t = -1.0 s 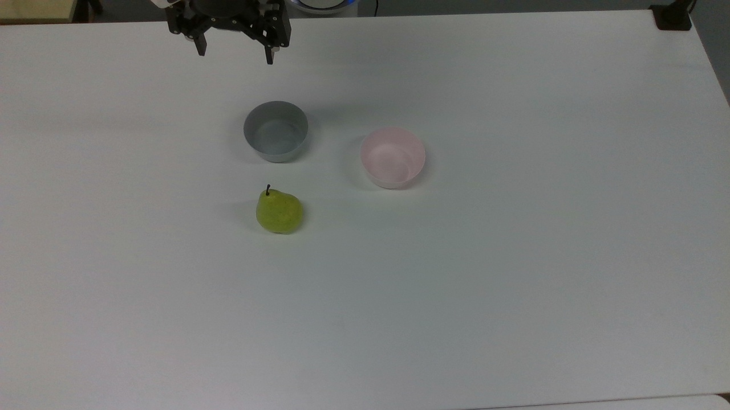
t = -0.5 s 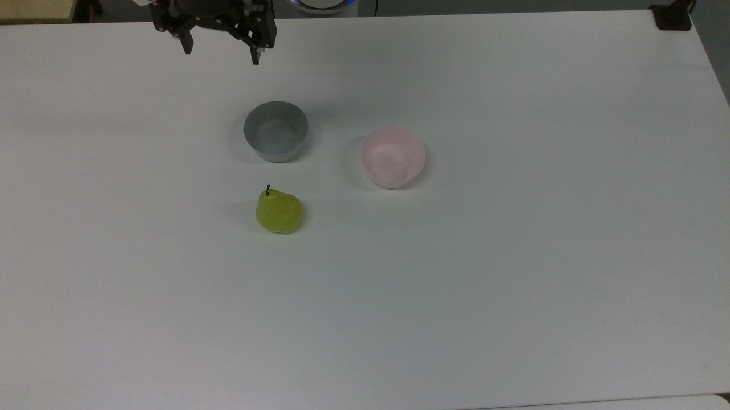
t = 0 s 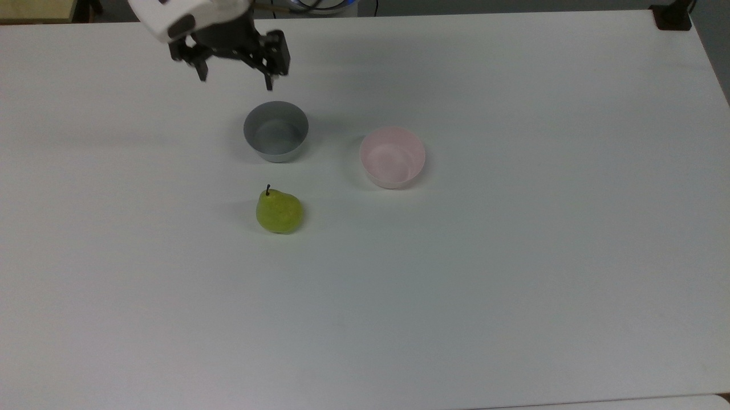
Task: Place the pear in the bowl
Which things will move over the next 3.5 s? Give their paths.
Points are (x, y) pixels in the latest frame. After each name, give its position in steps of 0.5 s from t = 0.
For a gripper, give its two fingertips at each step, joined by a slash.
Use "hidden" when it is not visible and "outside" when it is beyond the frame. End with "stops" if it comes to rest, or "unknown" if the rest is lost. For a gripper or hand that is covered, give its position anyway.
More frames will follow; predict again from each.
green pear: (279, 211) (279, 211) (280, 211) (278, 213) (354, 162) (392, 153) (396, 158) (395, 161)
gripper: (203, 78)/(265, 84) (238, 176)/(293, 177) (259, 217)/(306, 216) (259, 221)/(305, 221) (320, 165)/(369, 160) (382, 154)/(423, 145) (383, 162)/(422, 152) (373, 148)/(419, 137)

